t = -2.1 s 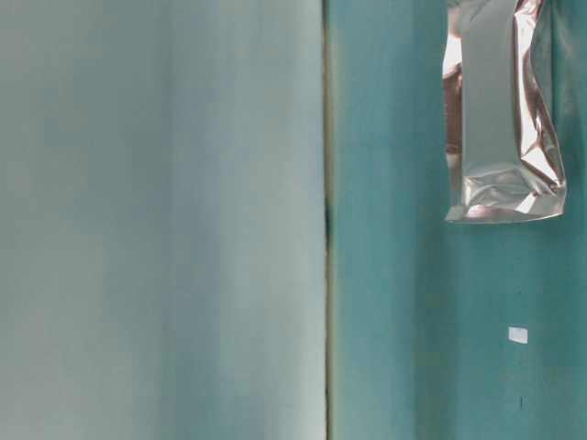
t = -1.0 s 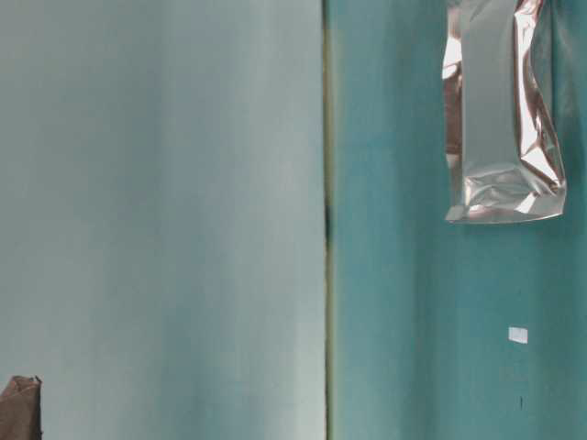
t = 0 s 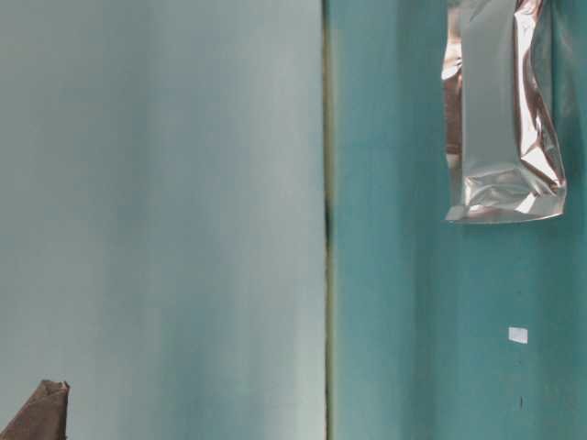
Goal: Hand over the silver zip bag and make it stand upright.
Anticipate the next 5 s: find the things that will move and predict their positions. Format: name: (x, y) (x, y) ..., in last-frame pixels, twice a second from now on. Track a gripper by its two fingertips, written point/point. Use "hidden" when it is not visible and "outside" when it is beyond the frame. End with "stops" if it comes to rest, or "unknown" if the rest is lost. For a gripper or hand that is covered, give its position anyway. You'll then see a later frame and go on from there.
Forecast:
silver zip bag: (499, 90) (499, 90) (492, 88) (484, 87) (475, 91) (411, 70) (353, 45) (358, 93) (351, 140) (350, 171) (354, 173)
left gripper: outside outside outside outside outside outside (249, 5)/(248, 7) (249, 65)/(248, 67) (249, 125)/(248, 127) (258, 157)/(256, 159) (263, 159)/(261, 161)
right gripper: (52, 381)/(62, 384) (55, 379)/(66, 382) (61, 379)/(72, 382) (66, 381)/(77, 384) (65, 385)/(75, 388) (78, 385)/(84, 391) (101, 382)/(90, 395) (185, 409)/(187, 416) (229, 424)/(236, 428) (236, 425)/(244, 430) (238, 425)/(245, 430)

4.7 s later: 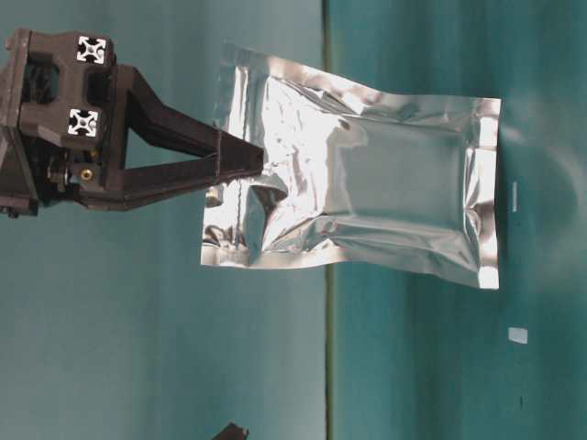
silver zip bag: (350, 175) (356, 171) (358, 173) (360, 175) (362, 177) (363, 176) (364, 175) (366, 174) (368, 175) stops
left gripper: (263, 160)/(261, 162) (262, 158)/(261, 160) (267, 162)/(266, 164) (272, 166)/(270, 168) (275, 171)/(273, 173) (278, 168)/(276, 170) (282, 165)/(280, 167) (284, 163)/(282, 165) (283, 165)/(282, 167) (286, 168)/(283, 170) (297, 166)/(281, 174)
right gripper: (238, 425)/(245, 430) (238, 425)/(245, 430) (241, 424)/(249, 428) (257, 415)/(265, 422) (323, 372)/(327, 385) (387, 305)/(369, 307) (429, 227)/(404, 238) (458, 170)/(433, 186) (447, 182)/(440, 187) (452, 183)/(446, 188) (451, 185)/(445, 190)

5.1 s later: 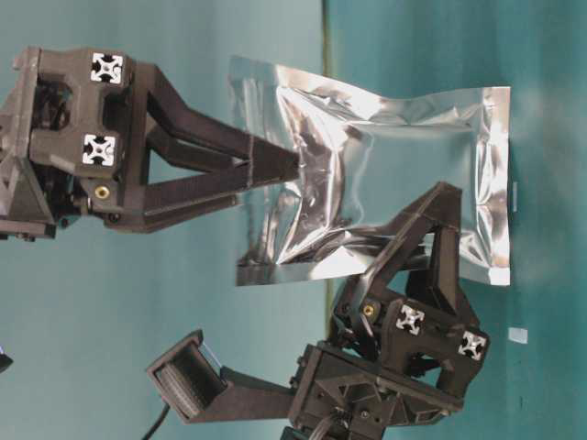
left gripper: (299, 166)/(281, 174) (240, 160)/(229, 166) (220, 108)/(209, 109) (194, 79)/(190, 72) (167, 50)/(170, 36) (128, 26)/(132, 22) (153, 29)/(157, 25) (162, 26)/(167, 21) (166, 25)/(171, 20) stops
right gripper: (451, 185)/(445, 190) (452, 187)/(446, 192) (455, 187)/(448, 192) (455, 187)/(448, 192) (456, 187)/(449, 192) (457, 187)/(449, 192) (457, 187)/(449, 192) (458, 188)/(451, 192) (462, 192)/(454, 196) (464, 196)/(457, 199) (465, 196)/(458, 200)

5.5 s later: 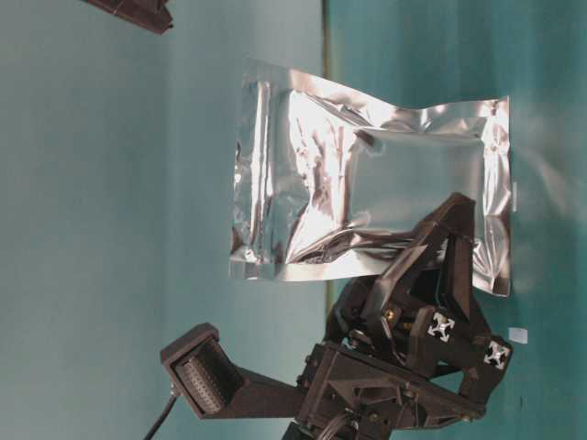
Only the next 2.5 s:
left gripper: (167, 25)/(172, 20) (169, 25)/(174, 20) (171, 25)/(176, 21) (172, 26)/(178, 21) (176, 24)/(181, 20) (179, 23)/(184, 18)

